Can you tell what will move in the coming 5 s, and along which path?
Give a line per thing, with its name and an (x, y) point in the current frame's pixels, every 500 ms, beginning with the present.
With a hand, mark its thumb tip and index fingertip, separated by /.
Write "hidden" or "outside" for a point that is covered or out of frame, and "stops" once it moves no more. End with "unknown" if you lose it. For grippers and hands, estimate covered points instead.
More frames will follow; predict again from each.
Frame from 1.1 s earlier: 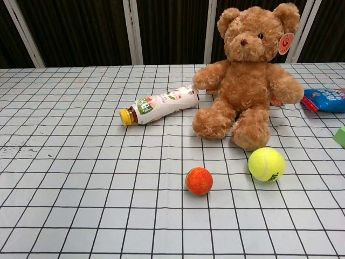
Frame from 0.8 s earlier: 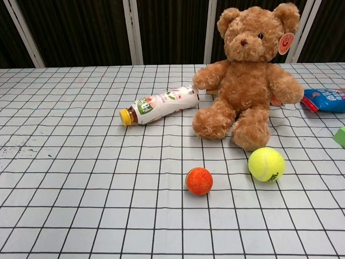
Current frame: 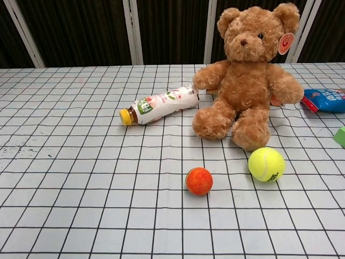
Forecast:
five-fingered robot hand: outside outside outside (301, 103)/(307, 80) (288, 98)/(296, 80) (280, 95)/(290, 80) (276, 94)/(287, 80) (274, 93)/(286, 79) (276, 93)/(287, 80) (281, 98)/(292, 83) (283, 98)/(293, 83)

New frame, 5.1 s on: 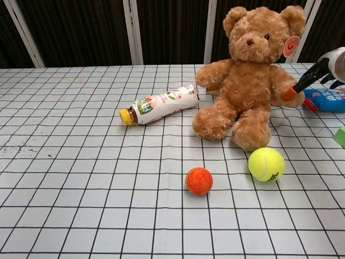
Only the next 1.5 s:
five-fingered robot hand: (284, 98)/(293, 83) (281, 94)/(292, 77) (294, 96)/(306, 72) (316, 100)/(329, 72)

